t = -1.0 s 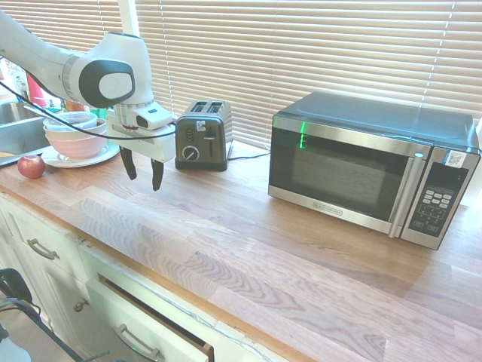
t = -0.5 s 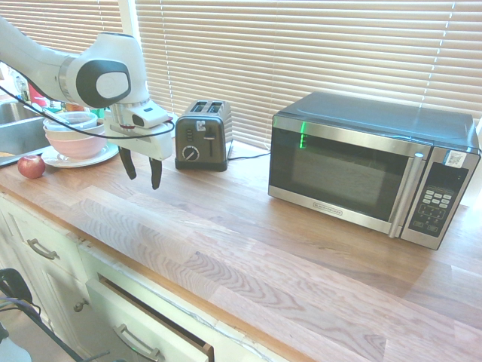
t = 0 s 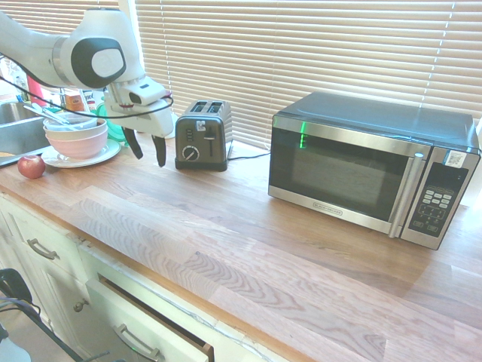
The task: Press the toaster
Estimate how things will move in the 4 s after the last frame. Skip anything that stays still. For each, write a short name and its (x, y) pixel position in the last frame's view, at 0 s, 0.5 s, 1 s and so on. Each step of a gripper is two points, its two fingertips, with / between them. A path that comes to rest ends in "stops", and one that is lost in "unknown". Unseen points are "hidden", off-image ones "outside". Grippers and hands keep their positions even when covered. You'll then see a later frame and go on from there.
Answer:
black toaster lever: (209, 138) (209, 138) (209, 138) (209, 138) (209, 138) (209, 138) (209, 139) (210, 144) (210, 148)
gripper: (160, 165)/(139, 157) (182, 138)/(162, 132) (202, 126)/(182, 121) (212, 117)/(193, 112) (216, 117)/(197, 112) (217, 119)/(202, 115) (216, 129)/(207, 126) (211, 134)/(210, 134) (212, 143)/(212, 143)

